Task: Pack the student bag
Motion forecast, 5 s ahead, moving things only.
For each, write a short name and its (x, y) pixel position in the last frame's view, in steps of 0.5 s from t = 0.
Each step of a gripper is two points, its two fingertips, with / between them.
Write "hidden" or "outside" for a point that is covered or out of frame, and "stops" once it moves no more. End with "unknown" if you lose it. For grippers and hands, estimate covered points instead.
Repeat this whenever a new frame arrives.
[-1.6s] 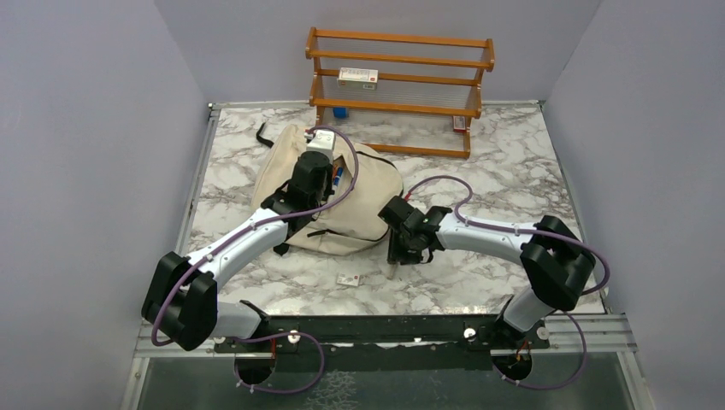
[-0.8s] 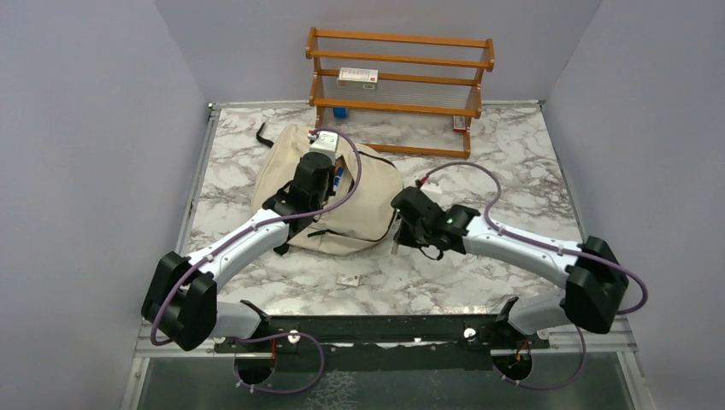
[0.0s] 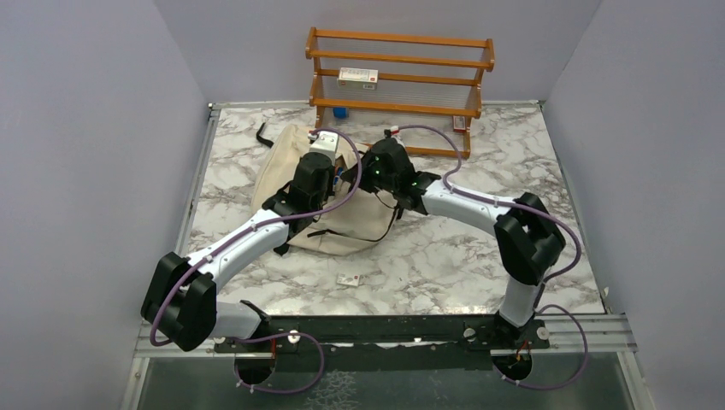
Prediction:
small white eraser: (348, 280) (348, 280) (348, 280) (348, 280) (348, 280) (348, 280) (348, 280) (349, 271) (356, 248) (362, 225) hidden
robot's right gripper: (344, 176)/(345, 177) (322, 172)/(330, 176) (351, 180)/(360, 181) (366, 240)/(375, 231) (352, 285)/(357, 267) (348, 295)/(353, 272) (347, 288)/(351, 272) (352, 285)/(354, 276) (357, 256)/(362, 247) (359, 212)/(365, 205) (347, 191)/(353, 186)

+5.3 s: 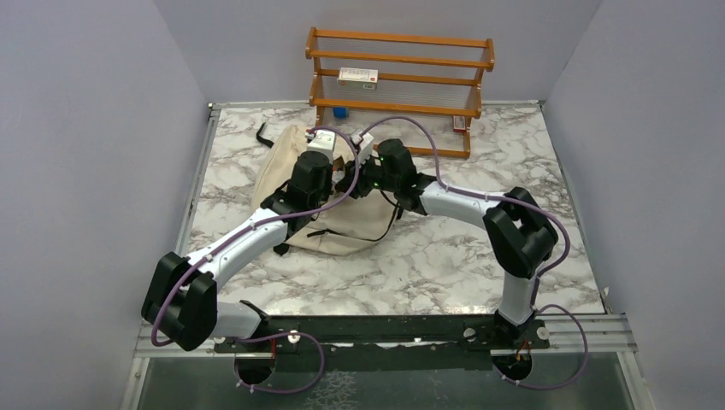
robot's left gripper: (323, 171)/(323, 171) (323, 171)/(323, 171) (322, 170)/(322, 170) (323, 171)/(323, 171) (336, 183)/(336, 183) (341, 192)/(352, 195) (310, 165)/(327, 164) (276, 189)/(294, 183) (277, 204)/(295, 197) stops
robot's right gripper: (336, 186)/(341, 181) (320, 183)/(325, 178) (320, 186)/(330, 176) (360, 165)/(375, 158) (369, 171)/(383, 169) (371, 173)/(386, 169) (369, 189)/(383, 176) (331, 232)/(330, 209) (318, 235)/(312, 221) (315, 234)/(309, 223) (313, 229)/(310, 222)

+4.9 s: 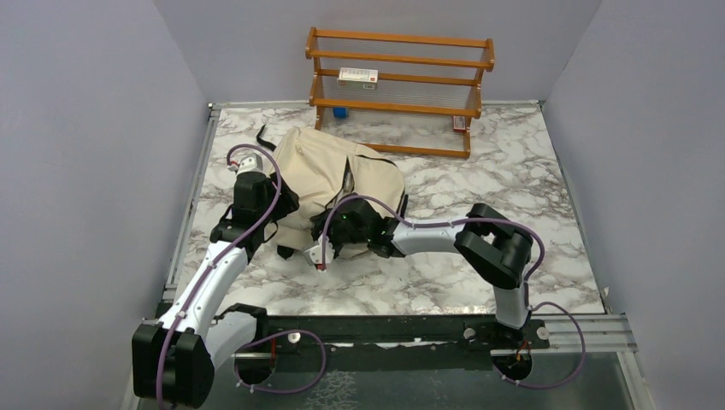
robot's left gripper: (279, 203)/(296, 195) (279, 202)/(297, 195) (284, 198)/(303, 192) (306, 188)/(324, 191) (327, 199)/(346, 206) (323, 188)/(343, 194) (331, 196)/(338, 197) (332, 204)/(332, 204) (330, 213)/(330, 213) (329, 218)/(329, 218) (323, 218)/(323, 218)
robot's right gripper: (315, 231)/(309, 222) (312, 223)/(312, 223) (324, 201)/(324, 201) (336, 185)/(336, 185) (328, 171)/(328, 171) (328, 172)/(328, 172) (329, 174)/(329, 174) (334, 173)/(334, 173) (345, 162)/(345, 162) (349, 144)/(349, 144) (341, 140)/(341, 140)

